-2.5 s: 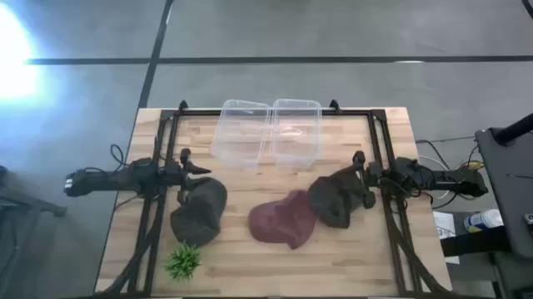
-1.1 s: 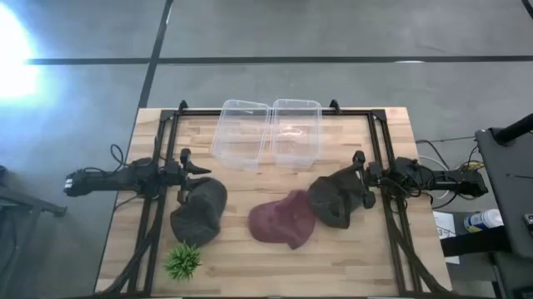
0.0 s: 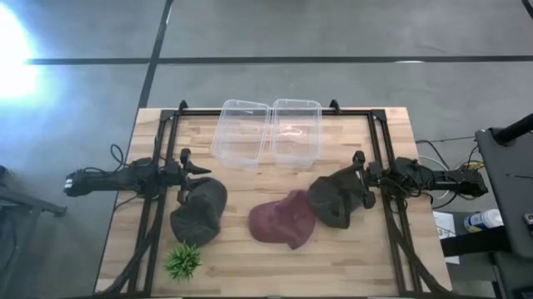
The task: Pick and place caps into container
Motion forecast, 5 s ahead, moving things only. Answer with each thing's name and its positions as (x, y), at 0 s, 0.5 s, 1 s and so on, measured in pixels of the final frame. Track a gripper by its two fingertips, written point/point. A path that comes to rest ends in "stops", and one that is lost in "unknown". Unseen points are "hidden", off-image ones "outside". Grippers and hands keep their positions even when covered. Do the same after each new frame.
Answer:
black cap: (337, 198) (337, 198) (337, 198) (337, 198) (337, 198) (337, 198) (336, 197) (328, 195) (319, 189) (309, 168) (299, 147)
robot's right gripper: (339, 187)/(336, 174) (339, 187)/(336, 174) (339, 187)/(336, 174) (341, 183)/(336, 177) (336, 178)/(334, 180) (332, 188)/(338, 187) (318, 191)/(325, 187) (310, 199)/(310, 199) (310, 175)/(310, 175) (307, 107)/(307, 107) (284, 98)/(284, 98)

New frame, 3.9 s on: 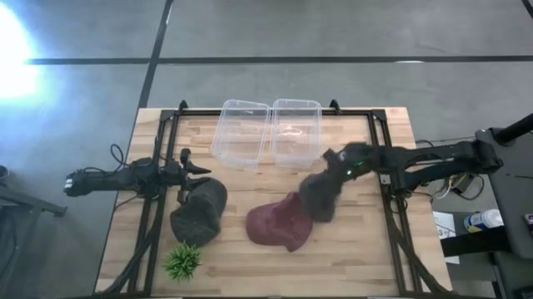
black cap: (321, 194) (311, 172) (301, 151) (291, 130) (293, 133) stops
black cap: (199, 213) (199, 213) (199, 213) (199, 213) (199, 213) (199, 213) (199, 213) (199, 213) (201, 213) (204, 215) (214, 221)
robot's left gripper: (210, 173)/(210, 179) (210, 173)/(210, 179) (210, 173)/(210, 179) (210, 173)/(210, 179) (210, 173)/(210, 179) (210, 173)/(210, 179) (207, 168)/(205, 171) (212, 175)/(211, 175) (218, 203)/(218, 203) (232, 218)/(235, 220) (246, 222)/(250, 225)
robot's right gripper: (308, 187)/(308, 187) (313, 118)/(313, 118) (284, 97)/(284, 97) (286, 114)/(286, 114) (290, 126)/(292, 125) (298, 128)/(300, 124) (307, 175)/(311, 173) (295, 208)/(301, 205) (285, 216)/(290, 213) (280, 219)/(286, 217) (280, 223)/(287, 221)

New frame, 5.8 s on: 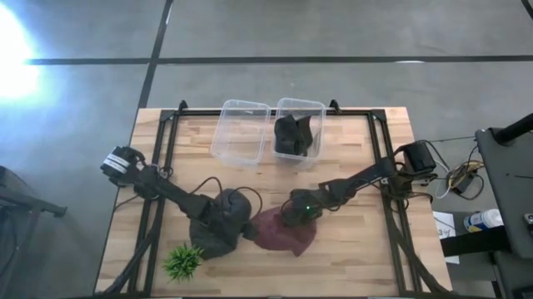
maroon cap: (284, 228) (280, 226) (277, 225) (273, 223) (258, 189) (242, 155) (231, 128) (239, 134) (247, 140) stops
black cap: (219, 225) (224, 224) (229, 223) (234, 222) (231, 217) (228, 213) (226, 209) (226, 209) (226, 209) (236, 218) (247, 227)
robot's left gripper: (253, 230)/(259, 233) (250, 230)/(256, 232) (269, 227)/(273, 230) (261, 218)/(262, 218) (249, 203)/(249, 203) (215, 132)/(215, 132) (227, 127)/(227, 127) (236, 130)/(239, 131) (232, 156)/(234, 161) (233, 193)/(237, 196) (252, 202)/(256, 205)
robot's right gripper: (285, 228)/(292, 226) (286, 229)/(292, 226) (280, 229)/(287, 227) (277, 226)/(282, 222) (280, 220)/(282, 214) (300, 181)/(304, 174) (302, 176)/(307, 171) (301, 178)/(307, 174) (292, 186)/(297, 183) (275, 197)/(281, 194) (273, 198)/(278, 194)

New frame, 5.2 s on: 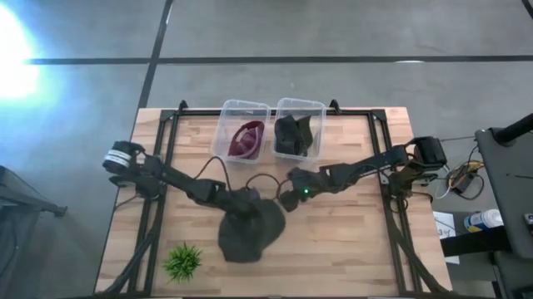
black cap: (293, 135) (293, 135) (293, 135) (293, 135) (293, 135) (293, 135) (293, 137) (296, 148) (297, 152) stops
black cap: (251, 230) (250, 233) (253, 233) (258, 218) (280, 161) (315, 109) (303, 118) (301, 135) (303, 141) stops
clear plastic container: (299, 132) (299, 132) (299, 132) (299, 132) (299, 132) (299, 132) (299, 133) (302, 142) stops
robot's left gripper: (264, 215)/(265, 219) (244, 223)/(245, 227) (252, 233)/(253, 237) (262, 217)/(264, 222) (243, 172)/(244, 176) (231, 158)/(233, 162) (229, 159)/(231, 163) (228, 160)/(230, 165) (228, 159)/(230, 163) (228, 156)/(231, 161) (228, 153)/(231, 157)
robot's right gripper: (278, 202)/(284, 198) (280, 214)/(285, 210) (270, 224)/(273, 221) (271, 220)/(271, 219) (288, 182)/(288, 182) (323, 122)/(323, 122) (302, 134)/(303, 133) (300, 143)/(300, 143) (311, 139)/(312, 138) (299, 154)/(300, 154) (297, 148)/(299, 147)

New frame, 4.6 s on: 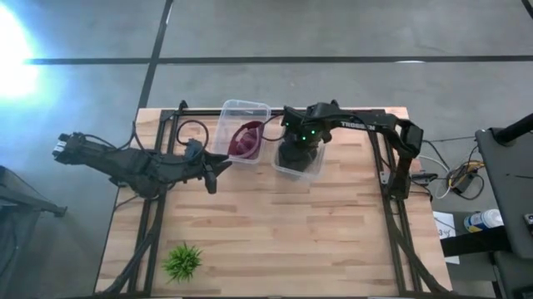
robot's left gripper: (228, 156)/(231, 161) (228, 153)/(231, 157) (228, 151)/(231, 155) (230, 148)/(232, 152) (230, 148)/(232, 152) (207, 145)/(209, 150) (205, 155)/(206, 159) (207, 162)/(209, 166) (208, 172)/(210, 175) stops
robot's right gripper: (299, 156)/(300, 155) (298, 149)/(301, 147) (296, 144)/(304, 137) (296, 133)/(301, 122) (310, 144)/(313, 132) (329, 167)/(326, 155) (340, 172)/(335, 161) (338, 179)/(333, 169) (332, 178)/(330, 169) (333, 179)/(330, 169) (346, 179)/(341, 167)

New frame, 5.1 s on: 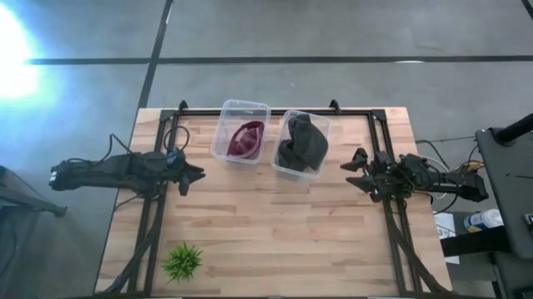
robot's left gripper: (205, 172)/(207, 176) (205, 171)/(207, 175) (205, 171)/(207, 175) (210, 164)/(211, 169) stops
robot's right gripper: (347, 178)/(342, 167) (344, 179)/(339, 168) (343, 180)/(339, 169) (344, 180)/(339, 169) (344, 180)/(339, 169) (343, 180)/(339, 169) (344, 180)/(339, 169) (343, 180)/(338, 169) (343, 187)/(340, 173) (339, 191)/(336, 177) (339, 191)/(336, 177)

